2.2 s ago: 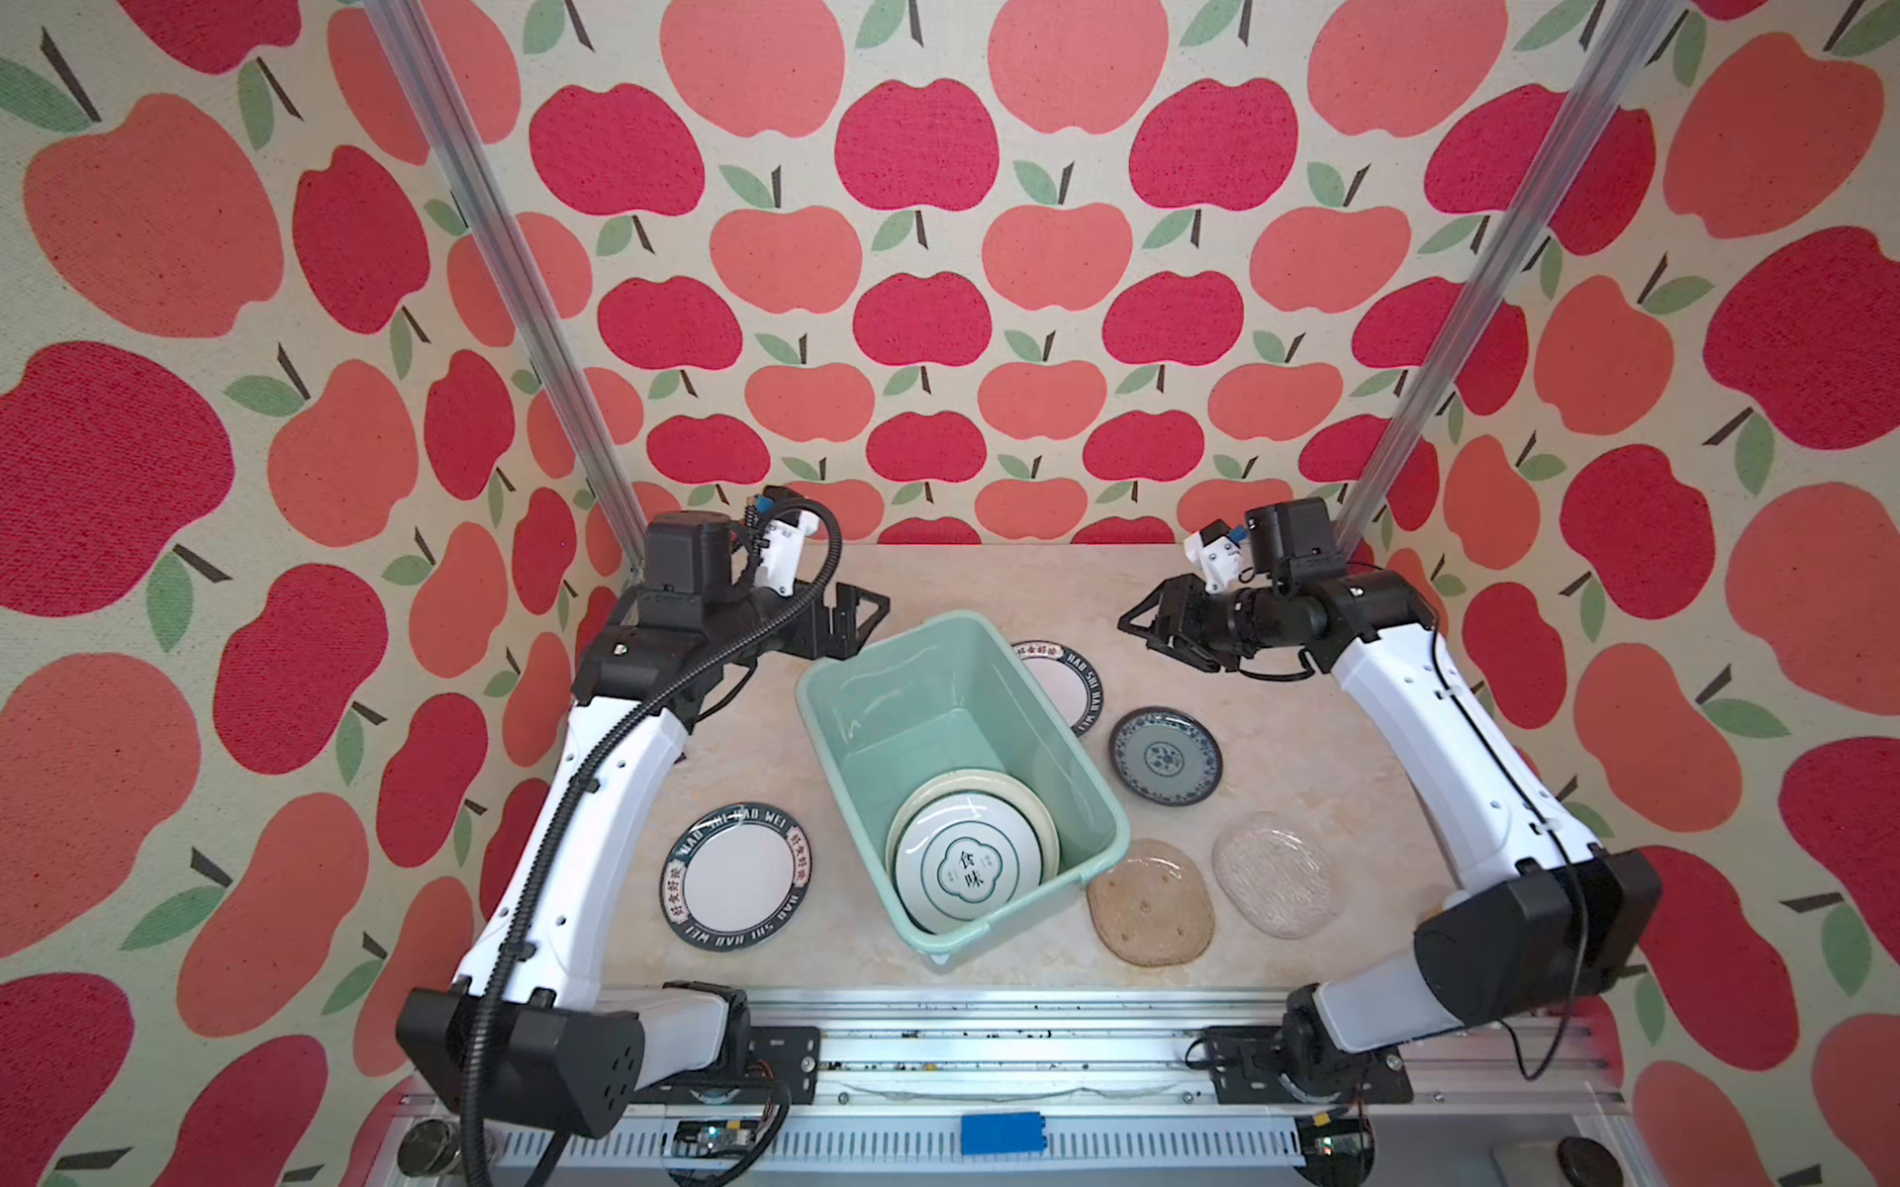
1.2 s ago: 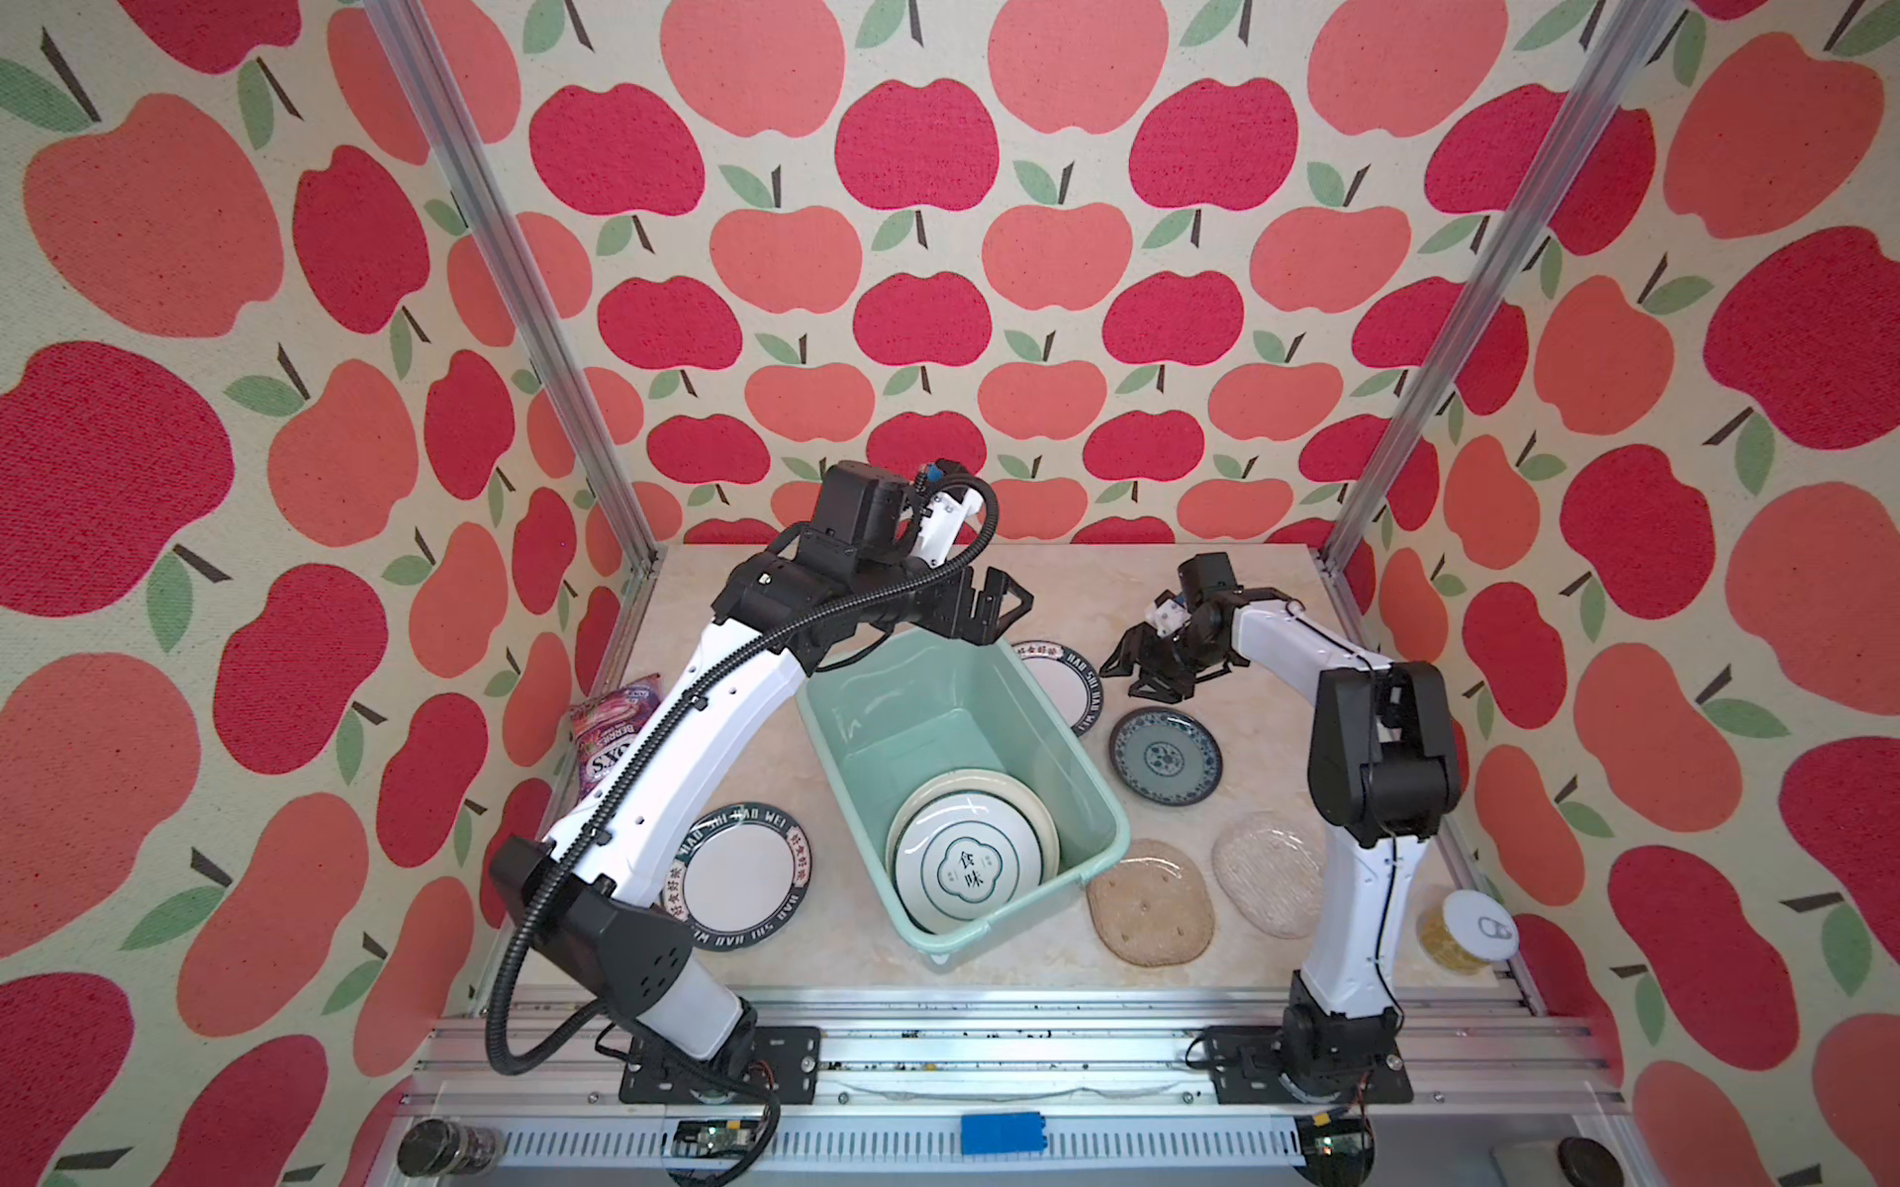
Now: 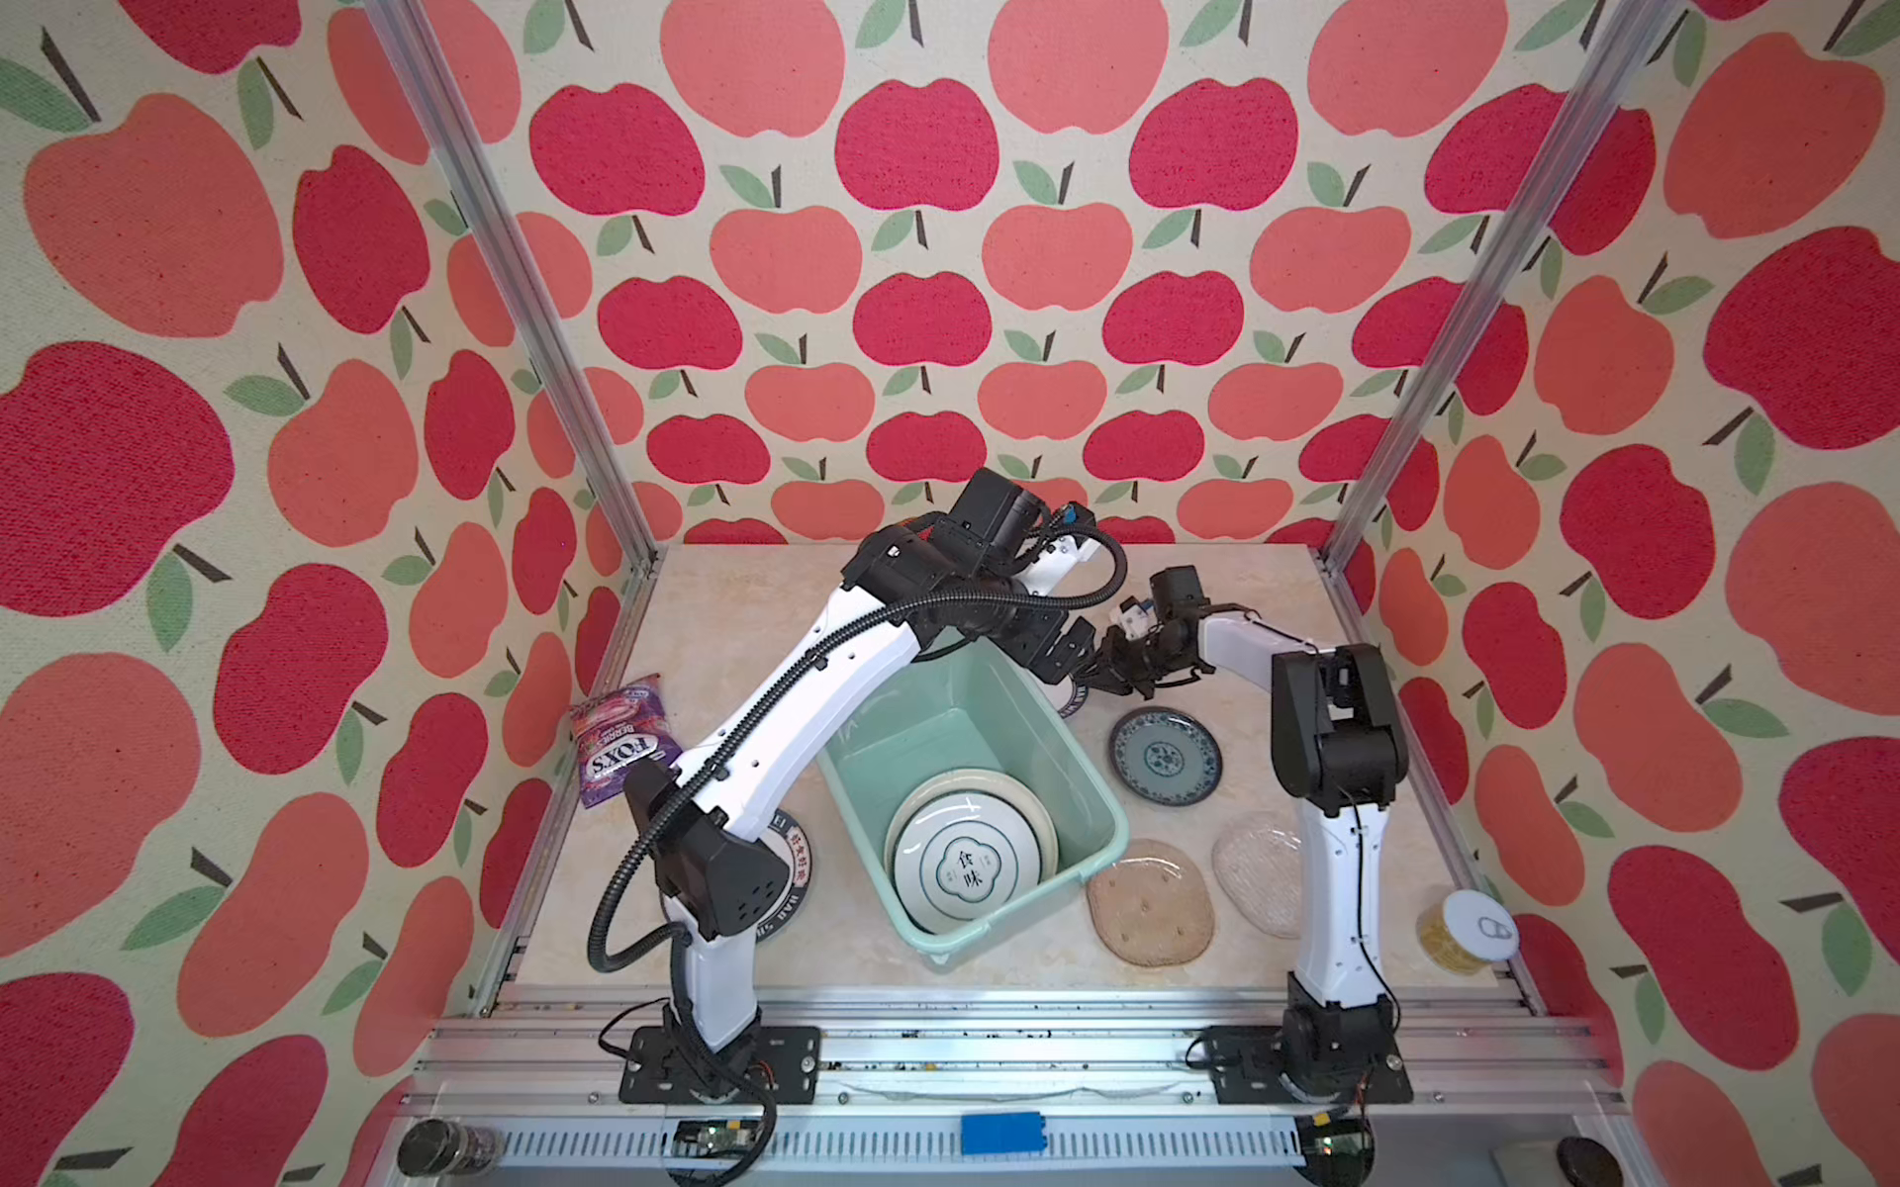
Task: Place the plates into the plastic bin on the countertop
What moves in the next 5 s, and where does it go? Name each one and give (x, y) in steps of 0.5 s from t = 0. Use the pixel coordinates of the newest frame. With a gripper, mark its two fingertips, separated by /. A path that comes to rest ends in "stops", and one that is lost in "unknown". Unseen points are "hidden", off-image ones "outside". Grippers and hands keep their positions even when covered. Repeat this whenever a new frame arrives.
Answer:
white plate with dark lettered rim: (1033, 685) (1051, 665) (1104, 608) (1072, 608) (996, 639) (953, 660) (956, 692) (958, 724) (960, 763) (970, 804) (977, 831)
left gripper: (1092, 650)/(1063, 680) (1075, 650)/(1045, 683) (959, 615)/(939, 641) (914, 612)/(901, 633) (908, 627)/(898, 644) (900, 641)/(897, 650) (907, 667)/(904, 676) (913, 693)/(910, 702) (926, 720)/(921, 728) (942, 753)/(937, 762) (949, 778)/(943, 786)
right gripper: (1075, 674)/(1089, 685) (1101, 656)/(1107, 665) (1163, 603)/(1167, 612) (1138, 598)/(1143, 610) (1070, 618)/(1077, 634) (1031, 631)/(1045, 646) (1078, 622)/(1092, 638) (1124, 614)/(1139, 631) stops

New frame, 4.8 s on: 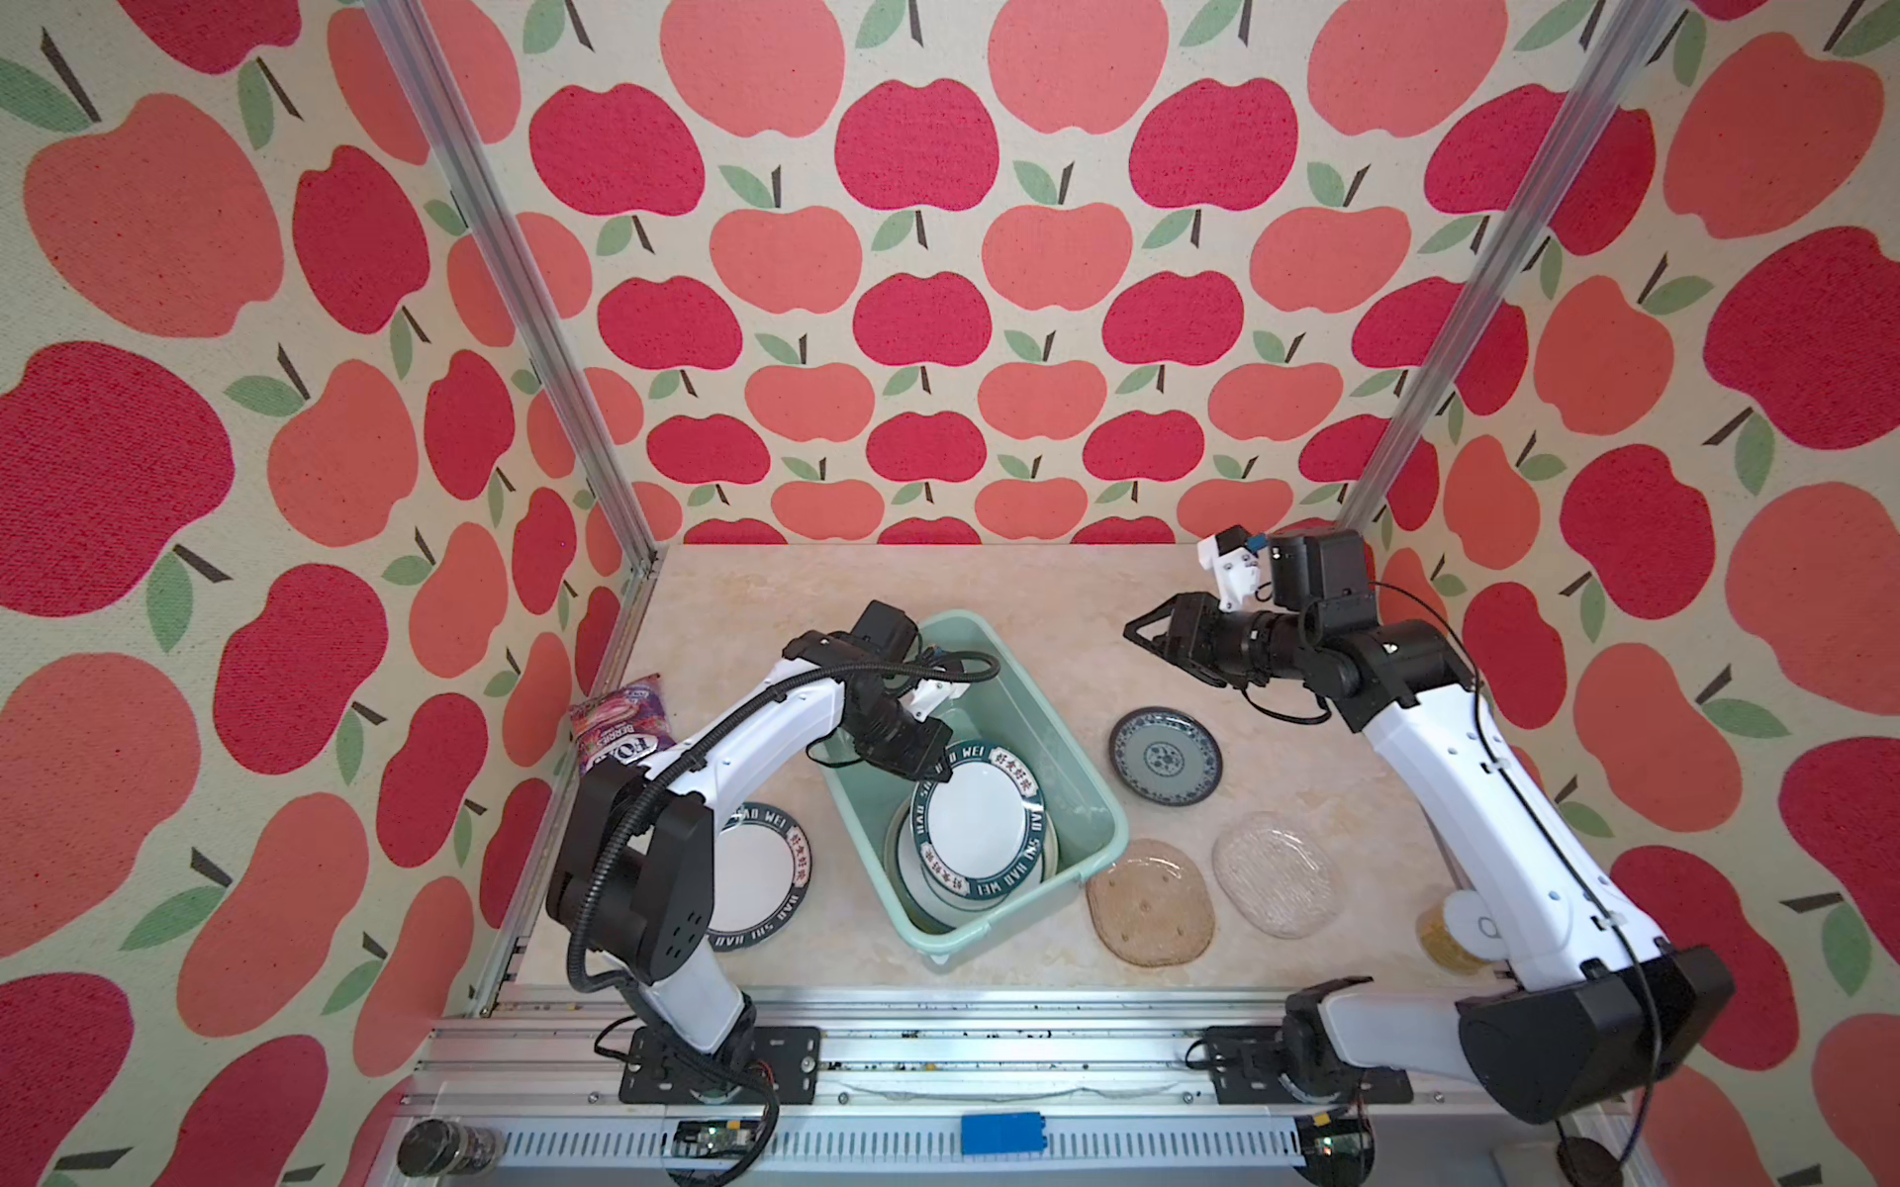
left gripper: (950, 772)/(944, 780) (948, 785)/(943, 792) (947, 798)/(941, 804) (949, 781)/(938, 797) (907, 609)/(895, 631) (764, 719)/(747, 738) (728, 818)/(701, 858) (708, 839)/(681, 881) (706, 845)/(680, 890) stops
right gripper: (1122, 626)/(1140, 644) (1122, 625)/(1140, 642) (1122, 623)/(1140, 641) (1122, 618)/(1140, 636) (1089, 593)/(1104, 611) (998, 637)/(1015, 655) (801, 747)/(835, 767) (771, 795)/(815, 818) (780, 786)/(823, 807) (786, 767)/(827, 785) (786, 755)/(827, 772)

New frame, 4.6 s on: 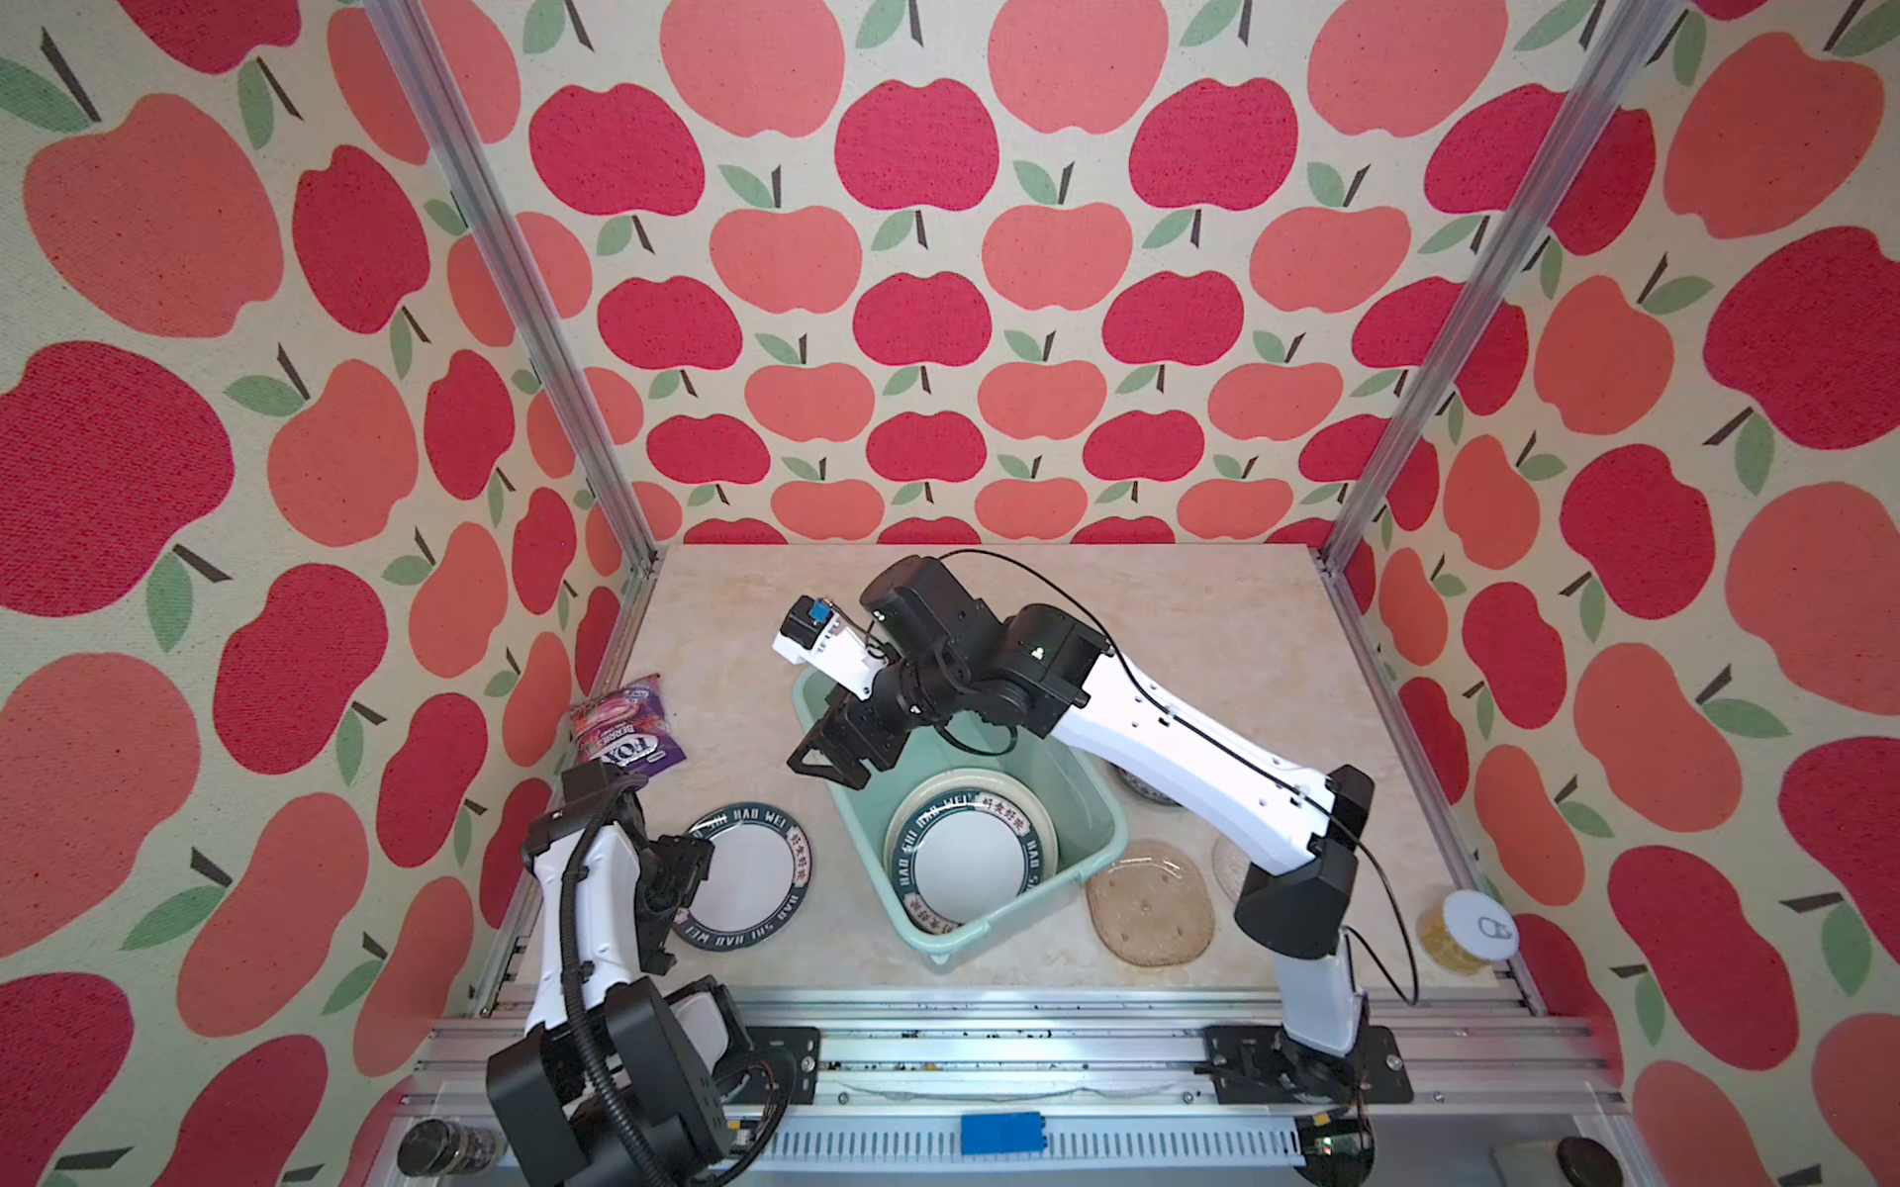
white plate with dark lettered rim: (736, 875) (731, 857) (726, 838) (721, 819) (729, 806) (736, 794) (745, 777) (745, 780) (745, 780) (749, 773) (756, 761)
left gripper: (709, 852)/(686, 902) (709, 856)/(690, 893) (708, 860)/(694, 884) (707, 864)/(698, 875) (700, 846)/(692, 856) (694, 828)/(687, 837) (692, 810)/(686, 819) (698, 795)/(692, 813) (712, 801)/(707, 816) (714, 790)/(710, 807) (723, 777)/(718, 798)
right gripper: (787, 763)/(828, 780) (786, 753)/(826, 770) (785, 743)/(824, 759) (784, 733)/(822, 748) (781, 731)/(820, 747) (777, 729)/(818, 746) (775, 727)/(816, 745) (775, 730)/(816, 748) (784, 709)/(822, 727) (786, 694)/(822, 712) (786, 685)/(822, 703)

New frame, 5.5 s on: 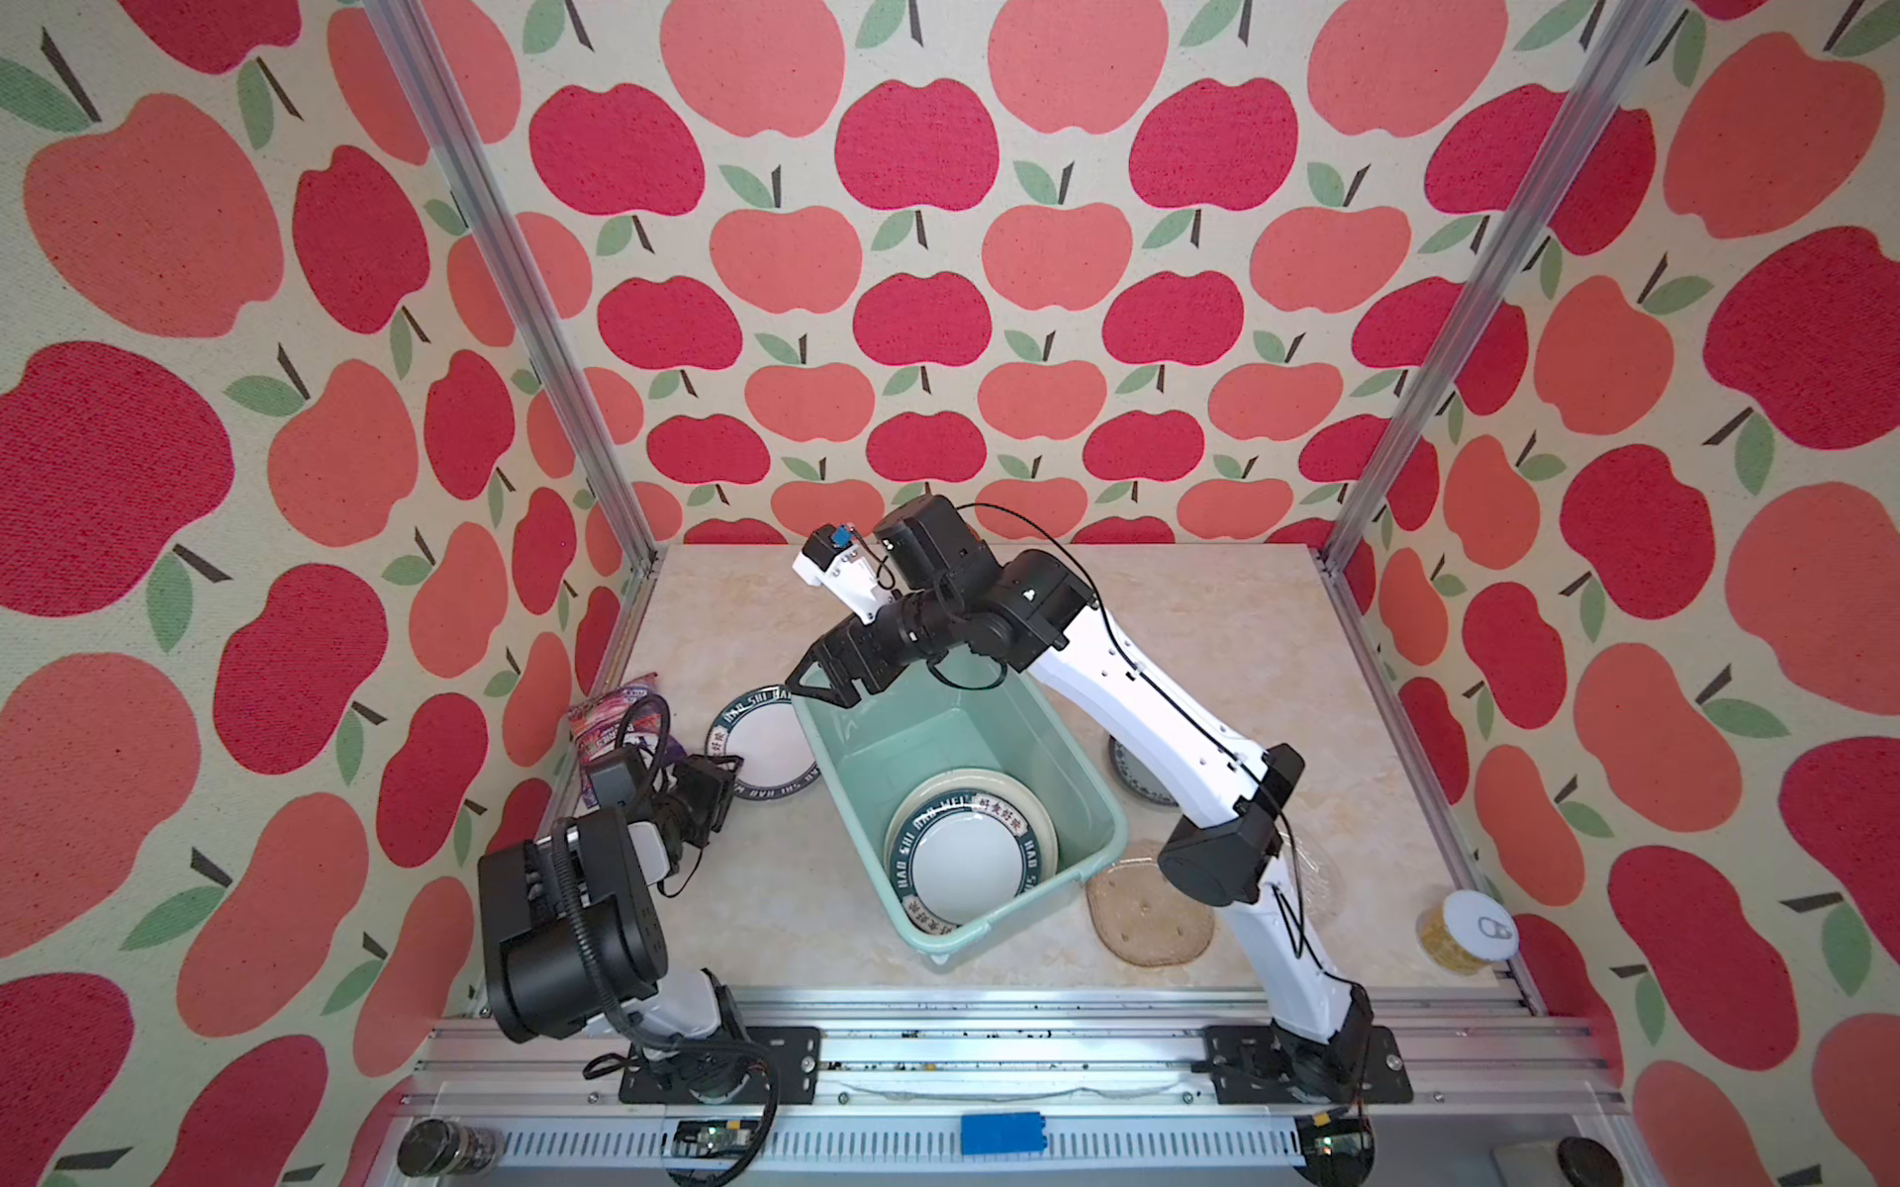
white plate with dark lettered rim: (769, 742) (774, 730) (761, 725) (715, 677) (677, 596) (826, 591) (928, 671) (950, 720) (977, 789) (979, 815) (978, 834)
left gripper: (742, 760)/(730, 789) (745, 769)/(736, 783) (732, 764)/(726, 775) (685, 722)/(679, 731) (647, 652)/(641, 661) (771, 631)/(768, 642) (866, 679)/(862, 688) (890, 705)/(885, 714) (926, 745)/(920, 754) (937, 764)/(929, 771) (941, 780)/(932, 786)
right gripper: (784, 685)/(822, 703) (784, 685)/(822, 703) (788, 685)/(823, 703) (811, 663)/(845, 682) (866, 615)/(893, 635) (987, 573)/(1005, 593) (1030, 574)/(1048, 595) (1028, 582)/(1046, 602) stops

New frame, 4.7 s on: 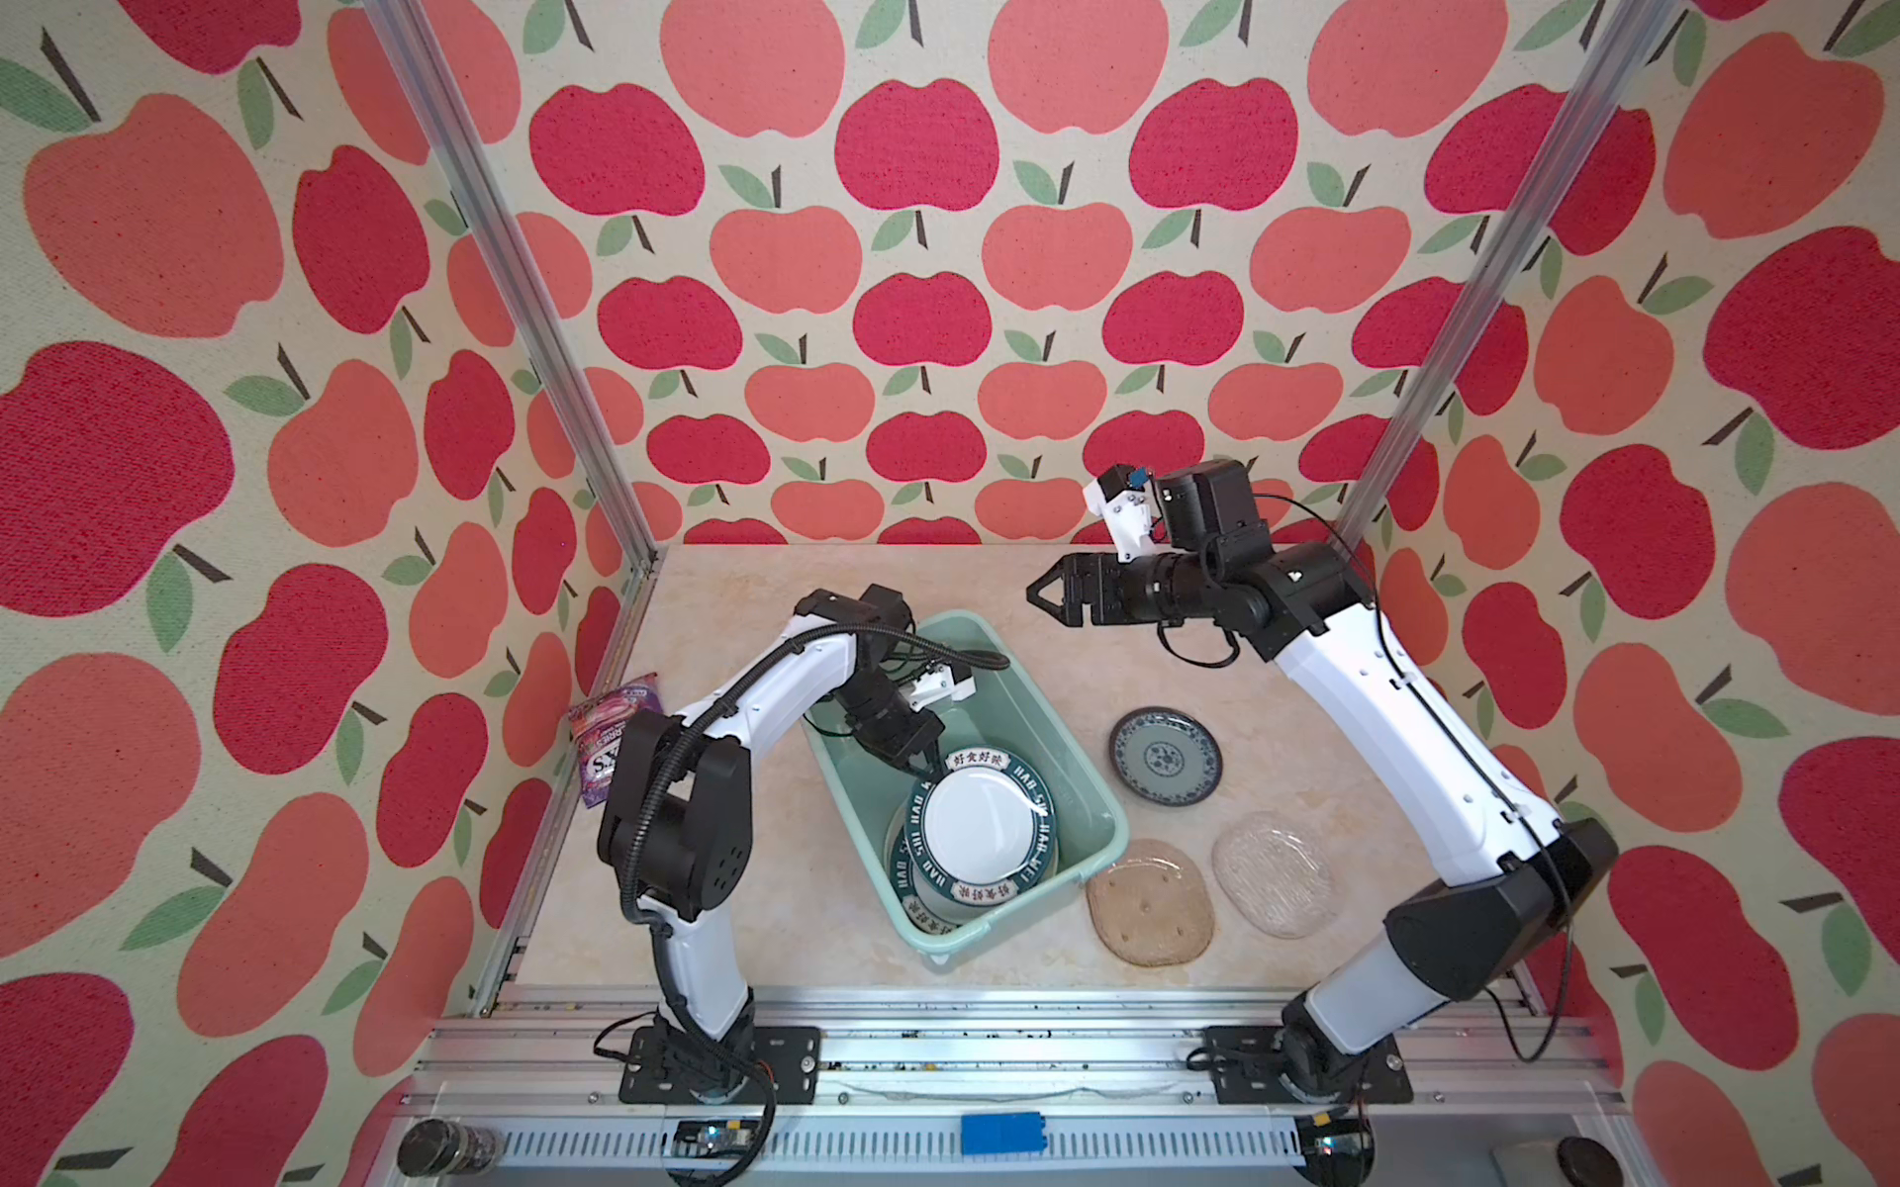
left gripper: (941, 772)/(932, 777) (941, 786)/(932, 792) (941, 803)/(932, 809) (932, 807)/(923, 813) (938, 786)/(926, 807) (928, 712)/(915, 734) (918, 638)/(903, 661) (945, 609)/(927, 635) (1011, 643)/(988, 673) stops
right gripper: (1027, 593)/(1045, 611) (1027, 593)/(1045, 611) (1026, 594)/(1045, 612) (1024, 596)/(1045, 614) (1024, 596)/(1045, 614) (1095, 644)/(1127, 669) (1166, 692)/(1209, 724) (1208, 733)/(1252, 769) (1206, 756)/(1234, 790) (1196, 754)/(1216, 777) (1197, 754)/(1206, 766)

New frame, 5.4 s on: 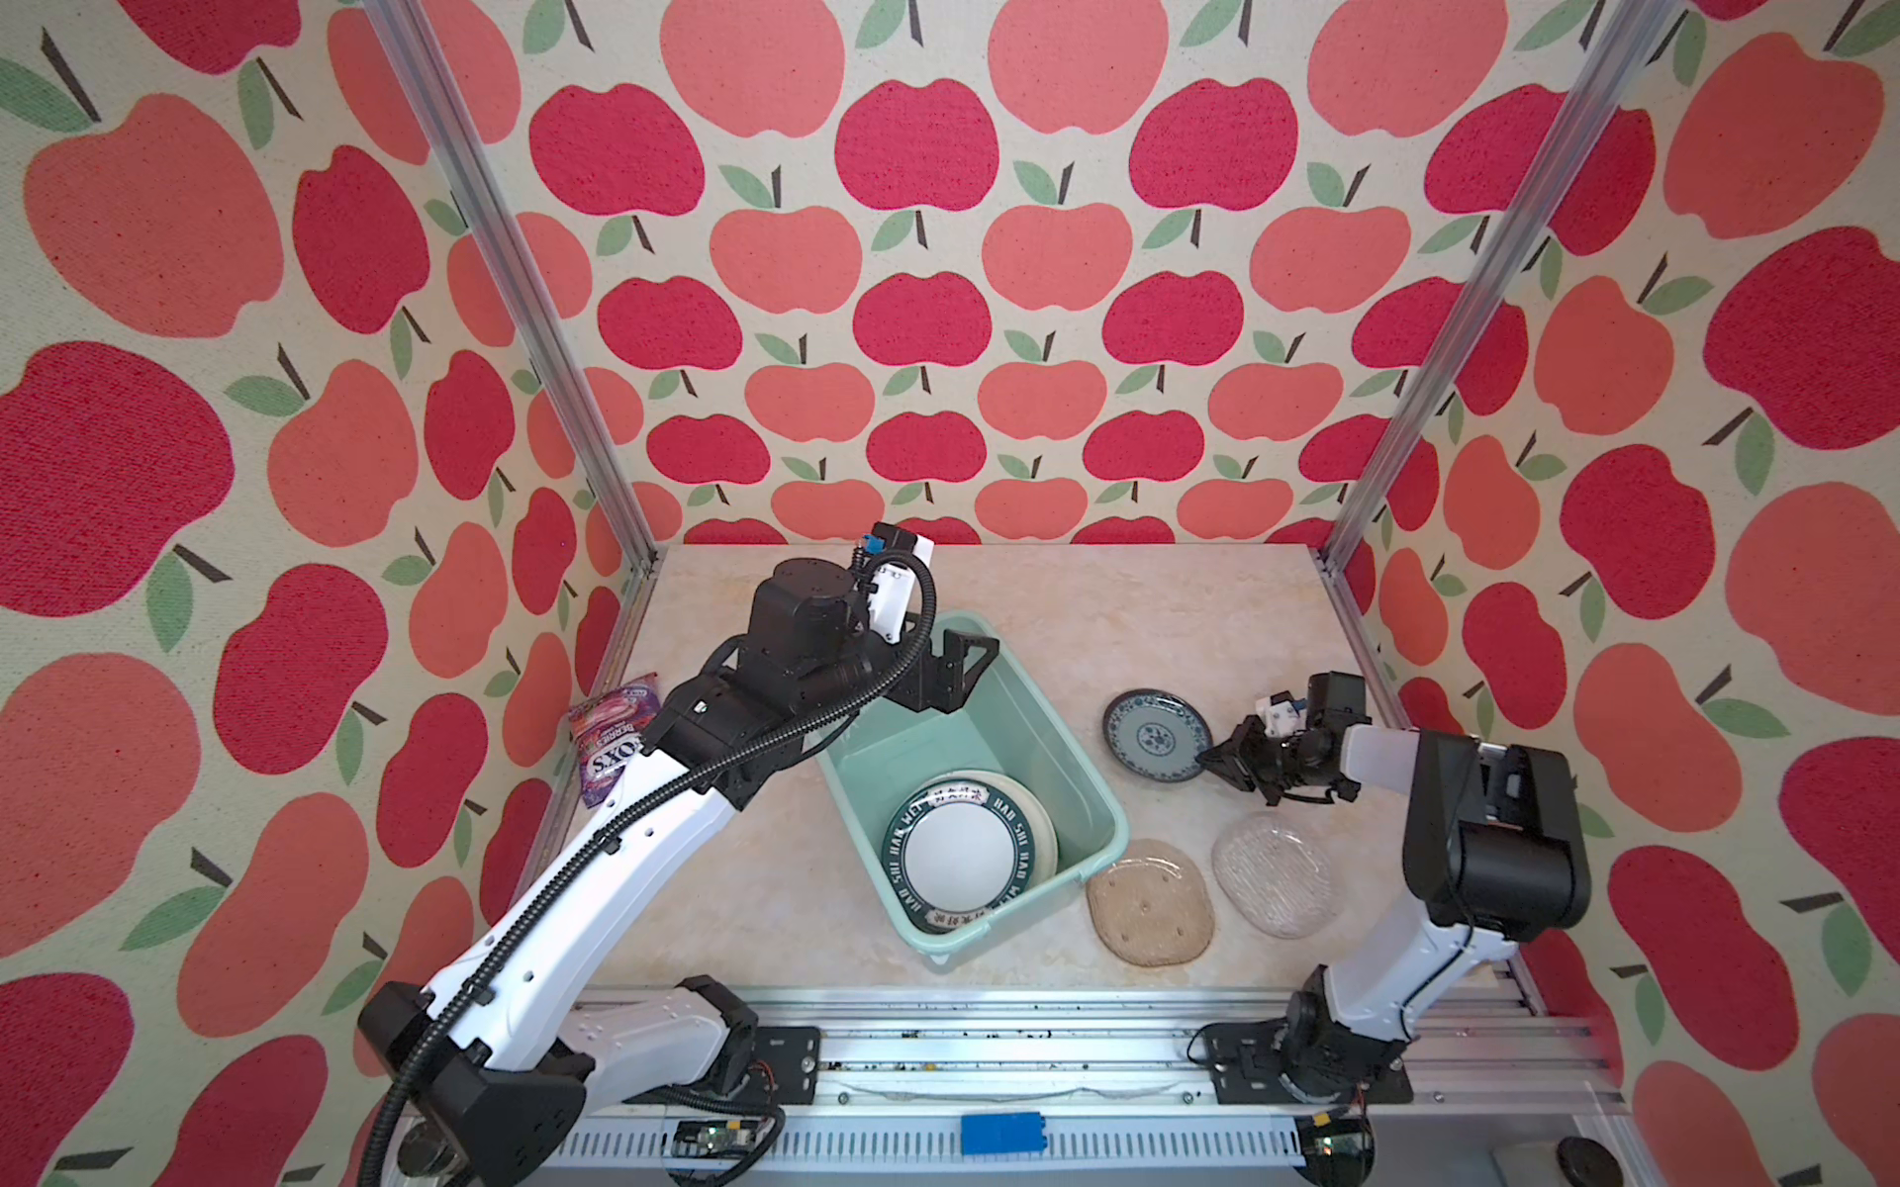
small blue patterned plate: (1158, 736) (1182, 700) (1135, 642) (1062, 654) (1023, 674) (1002, 674) (960, 678) (952, 727) (963, 786) (970, 825) (968, 831)
left gripper: (1001, 644)/(977, 674) (1021, 641)/(997, 674) (998, 645)/(983, 667) (987, 672)/(979, 687) (981, 674)/(976, 685) (960, 676)/(957, 683) (920, 679)/(917, 687) (916, 715)/(911, 724) (931, 761)/(925, 770) (940, 792)/(934, 801) (938, 798)/(932, 807)
right gripper: (1199, 757)/(1208, 766) (1226, 721)/(1232, 730) (1191, 651)/(1197, 660) (1120, 649)/(1126, 659) (1080, 665)/(1087, 678) (1061, 667)/(1072, 682) (1052, 661)/(1069, 678) (1063, 637)/(1081, 655) (1069, 617)/(1089, 635) stops

